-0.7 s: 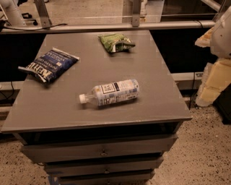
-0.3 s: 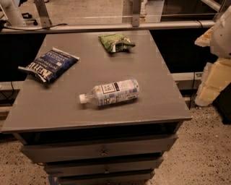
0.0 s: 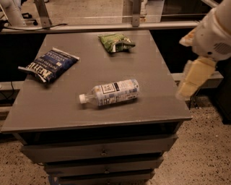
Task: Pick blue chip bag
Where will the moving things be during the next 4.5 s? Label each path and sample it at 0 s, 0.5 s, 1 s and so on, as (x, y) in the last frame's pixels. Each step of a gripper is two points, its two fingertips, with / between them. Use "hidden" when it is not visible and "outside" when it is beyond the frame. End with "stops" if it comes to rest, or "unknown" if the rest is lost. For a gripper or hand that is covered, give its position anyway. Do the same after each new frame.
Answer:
blue chip bag: (50, 65) (50, 65) (50, 65) (50, 65) (50, 65) (50, 65) (50, 65) (45, 64) (44, 63) (43, 63)
robot gripper: (181, 98)/(180, 42) (134, 81)/(140, 36) (88, 72)/(103, 33) (85, 72)/(100, 33) (73, 73)/(88, 35) (60, 75)/(74, 40) (50, 79)/(67, 46) (49, 74)/(60, 53) (50, 70)/(56, 59) (51, 67)/(54, 61)

